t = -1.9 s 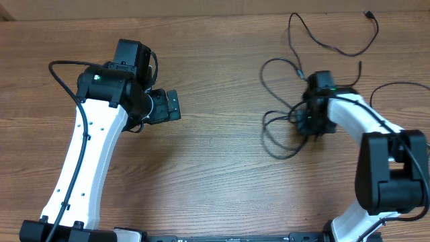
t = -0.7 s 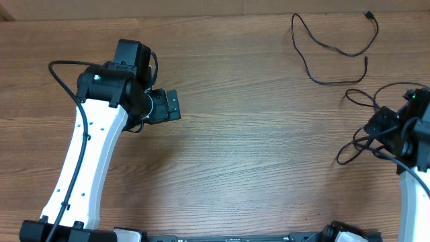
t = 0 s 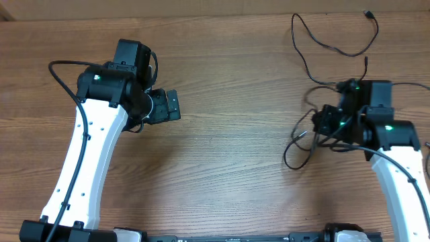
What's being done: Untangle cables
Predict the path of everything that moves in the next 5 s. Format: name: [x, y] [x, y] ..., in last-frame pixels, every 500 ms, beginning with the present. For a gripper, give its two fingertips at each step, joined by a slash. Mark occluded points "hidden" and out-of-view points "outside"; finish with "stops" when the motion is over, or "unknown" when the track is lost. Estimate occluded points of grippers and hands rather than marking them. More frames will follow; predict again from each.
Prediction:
black cable with silver plug: [311, 129] [308, 127] [326, 132] [333, 137] stops
robot's right gripper: [313, 119]/[313, 119] [328, 117]/[328, 117] [313, 112]/[350, 116] [312, 106]/[352, 105] [314, 130]/[354, 127] [315, 130]/[354, 127] [322, 141]/[363, 136] [332, 162]/[376, 153] [344, 180]/[391, 169] [330, 167]/[374, 154] [305, 142]/[341, 129]

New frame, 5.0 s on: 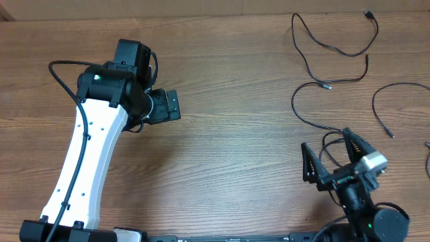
robot's left gripper: [141, 121]/[177, 113] [141, 121]/[177, 113] [141, 121]/[177, 113] [141, 121]/[177, 113] [141, 121]/[177, 113] [141, 121]/[177, 113] [141, 121]/[177, 113] [142, 121]/[180, 114] [105, 155]/[150, 155] [81, 205]/[127, 217] [62, 239]/outside
robot's right gripper: [305, 142]/[341, 129] [300, 140]/[334, 127] [298, 139]/[332, 128] [295, 142]/[328, 132] stops

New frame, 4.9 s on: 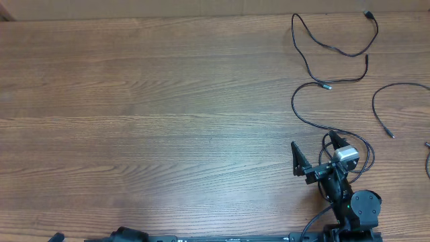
robot's left gripper: [65, 232]/outside [69, 225]/[112, 230] [93, 166]/[133, 167] [126, 146]/[155, 141] [122, 145]/[149, 137] [110, 145]/[143, 138] stops

